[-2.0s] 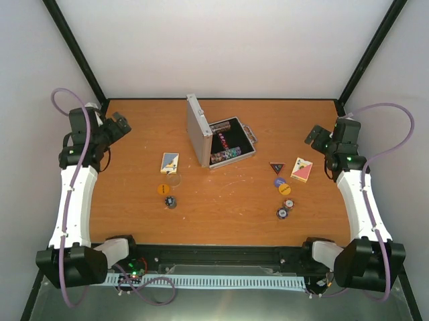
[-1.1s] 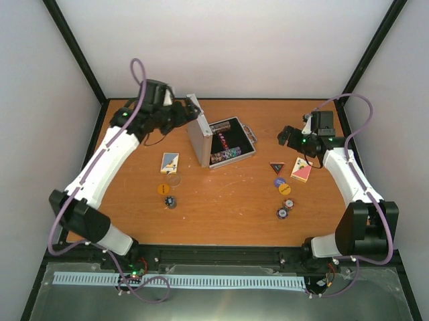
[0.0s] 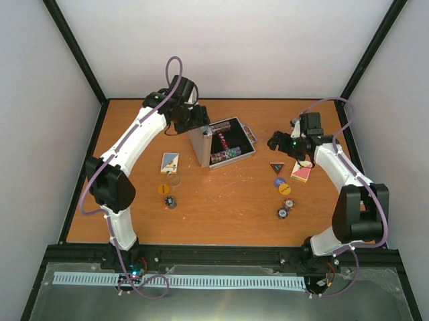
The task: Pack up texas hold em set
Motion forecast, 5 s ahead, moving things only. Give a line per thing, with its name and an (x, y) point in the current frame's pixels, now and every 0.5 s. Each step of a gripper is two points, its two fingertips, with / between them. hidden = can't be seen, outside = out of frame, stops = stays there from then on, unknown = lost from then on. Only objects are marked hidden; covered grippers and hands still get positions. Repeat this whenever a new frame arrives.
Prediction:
aluminium poker case: (218, 137) (218, 137) (228, 146) (229, 147) (230, 148) (230, 148) (230, 148) (228, 150) (222, 150) (219, 143) (217, 138)
robot's left gripper: (192, 128)/(210, 122) (195, 126)/(209, 124) (201, 126)/(212, 128) (196, 120)/(217, 126) (191, 139)/(210, 138) (202, 157)/(216, 152) (207, 153)/(221, 147) (205, 148)/(221, 142) (196, 144)/(213, 136) (190, 133)/(205, 124) (184, 124)/(199, 113)
robot's right gripper: (268, 143)/(288, 151) (265, 142)/(285, 149) (265, 142)/(285, 149) (262, 135)/(281, 142) (253, 123)/(270, 131) (244, 122)/(257, 129) (240, 126)/(252, 131) (241, 135)/(253, 140) (240, 147)/(253, 152) (235, 141)/(251, 146) (246, 143)/(266, 147)

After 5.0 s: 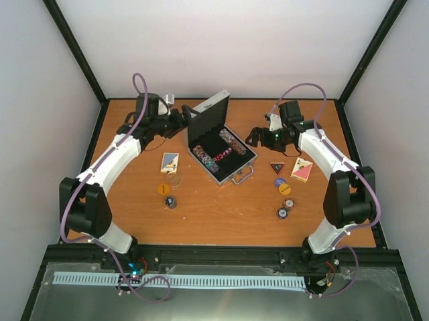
yellow blind button: (284, 189) (284, 189) (284, 189) (284, 189) (284, 189) (284, 189) (285, 190) (284, 187) (278, 179) (256, 171) (238, 163)
robot's left gripper: (184, 125)/(200, 114) (180, 116)/(195, 105) (165, 114)/(184, 105) (154, 148)/(175, 140) (154, 148)/(175, 139) (153, 147)/(174, 138) (153, 146)/(174, 137) (153, 146)/(174, 137) (153, 146)/(174, 137) (153, 145)/(173, 136) (154, 151)/(175, 144)
robot's right gripper: (246, 142)/(265, 146) (251, 141)/(272, 145) (264, 139)/(288, 143) (279, 177)/(303, 182) (276, 190)/(295, 194) (276, 189)/(292, 192) (279, 188)/(292, 191) (279, 188)/(291, 190) (271, 178)/(283, 179) (245, 166)/(256, 166) (233, 162)/(244, 161)

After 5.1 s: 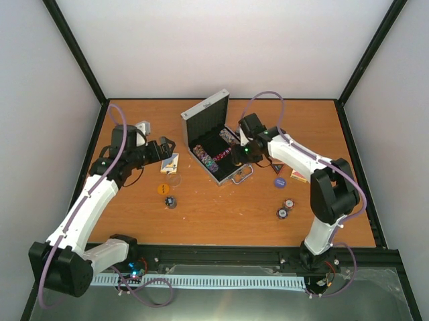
yellow blind button: (237, 162) (231, 162) stops
robot's left gripper: (153, 151)/(174, 144) (152, 148)/(173, 142) (153, 148)/(173, 141) (153, 148)/(174, 142) (153, 148)/(174, 142) (151, 143)/(172, 137) (152, 141)/(173, 134) stops
robot's right gripper: (231, 160)/(243, 159) (225, 162)/(236, 160) (223, 162)/(235, 161) (223, 161)/(238, 159) (248, 174)/(265, 172) (261, 181)/(278, 181) (266, 179)/(284, 180) (271, 180)/(288, 182) (273, 181)/(288, 182) (271, 182)/(285, 182) (271, 182)/(283, 182)

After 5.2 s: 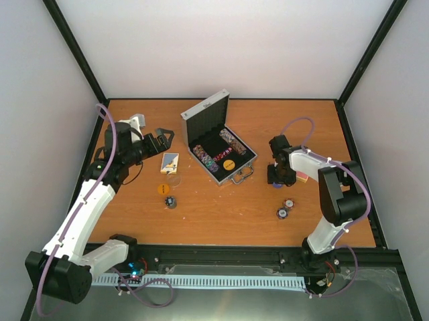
blue blind button: (277, 183) (275, 185) (275, 185) (275, 185) (275, 185) (272, 184) (261, 175) (241, 158) (226, 149) (218, 145) (215, 147)
robot's right gripper: (271, 182)/(283, 182) (260, 172)/(272, 172) (262, 183)/(276, 182) (267, 184)/(284, 184) (267, 185)/(283, 185) (267, 185)/(279, 185) (257, 177)/(268, 176) (232, 156)/(243, 155) (218, 148)/(229, 147) (211, 143)/(221, 143) (210, 143)/(223, 144)

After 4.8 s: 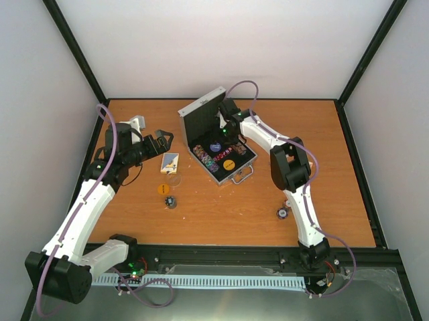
red card deck: (302, 170) (302, 170) (302, 170) (302, 170) (301, 171) (300, 171) (292, 159) (235, 142) (215, 158) stops
robot's left gripper: (153, 144)/(172, 135) (151, 143)/(171, 135) (150, 141)/(170, 132) (149, 140)/(170, 132) (149, 140)/(169, 131) (149, 141)/(169, 131) (151, 135)/(171, 127) (183, 135)/(200, 127) (203, 146)/(215, 139) (209, 154)/(216, 151) (212, 154)/(214, 152)
robot's right gripper: (209, 143)/(222, 143) (220, 152)/(235, 151) (281, 156)/(303, 162) (289, 163)/(312, 171) (289, 168)/(311, 175) (291, 168)/(308, 174) (289, 152)/(306, 156) (229, 153)/(243, 144) (213, 170)/(223, 155) stops

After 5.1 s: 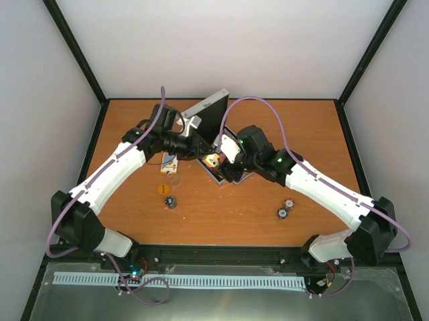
red card deck: (212, 159) (208, 158) (208, 157) (220, 155) (225, 156) (228, 158) (229, 161) (229, 161) (229, 160) (231, 160) (233, 159)
robot's left gripper: (212, 153)/(214, 152) (207, 148)/(209, 146) (197, 152)/(199, 149) (211, 152)/(213, 148) (215, 154)/(217, 150) (220, 155)/(222, 152) (220, 161)/(225, 153) (212, 169)/(223, 155) (216, 165)/(224, 157) (220, 165)/(227, 160) (222, 169)/(232, 162)
robot's right gripper: (213, 169)/(223, 154) (225, 153)/(247, 137) (254, 142)/(280, 143) (263, 140)/(288, 143) stops

